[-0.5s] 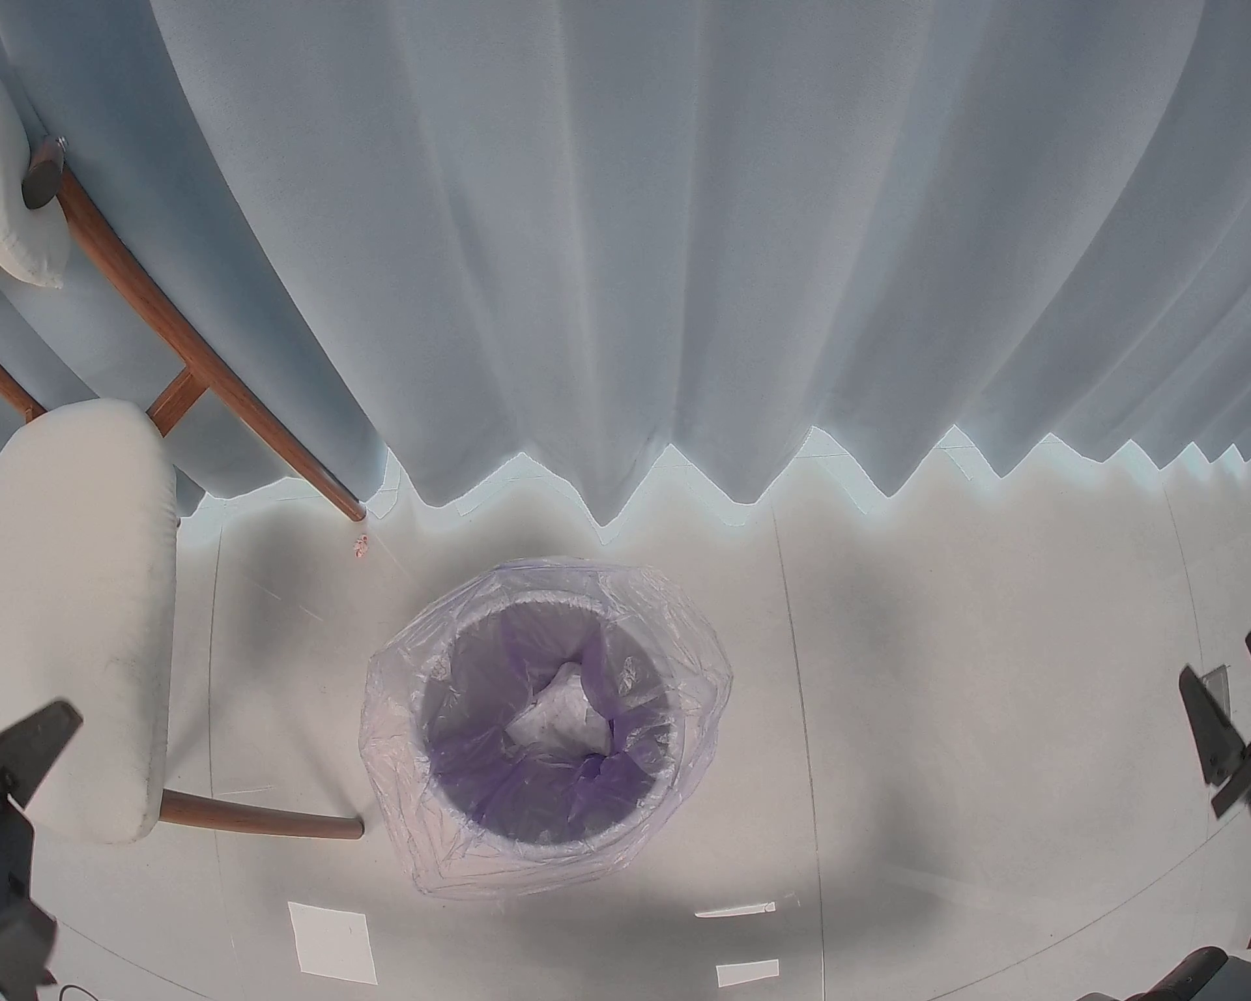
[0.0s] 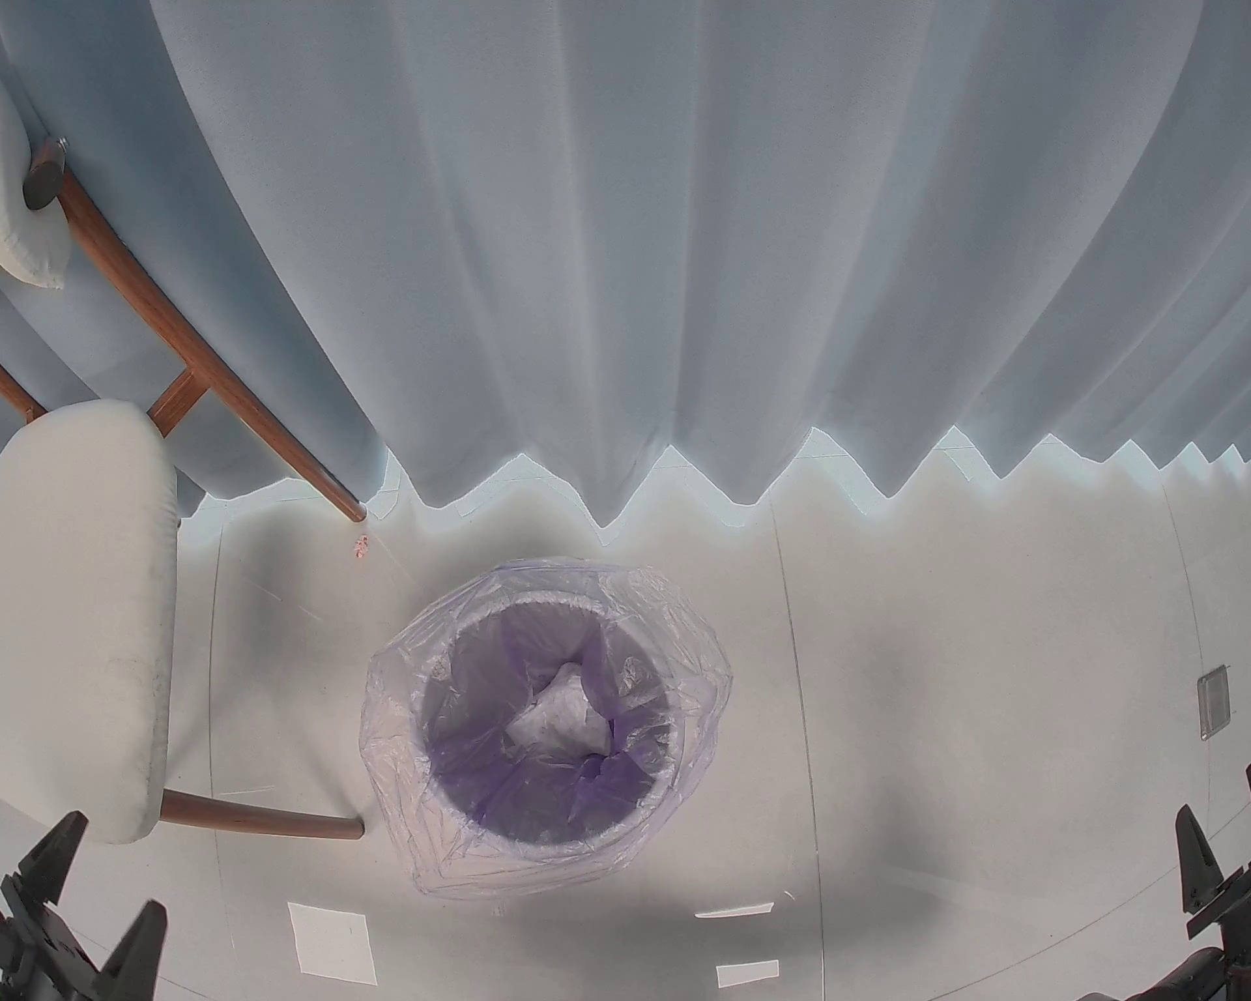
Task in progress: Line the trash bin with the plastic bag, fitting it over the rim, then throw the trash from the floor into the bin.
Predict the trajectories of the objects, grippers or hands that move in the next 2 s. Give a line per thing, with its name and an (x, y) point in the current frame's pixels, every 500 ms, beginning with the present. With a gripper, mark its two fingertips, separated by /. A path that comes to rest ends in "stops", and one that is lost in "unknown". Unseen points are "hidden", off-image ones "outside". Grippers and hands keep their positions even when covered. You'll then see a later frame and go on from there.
robot's left gripper: (80, 816)/(154, 902) (14, 825)/(94, 846) (34, 835)/(123, 870) (41, 838)/(130, 875) (66, 846)/(156, 896)

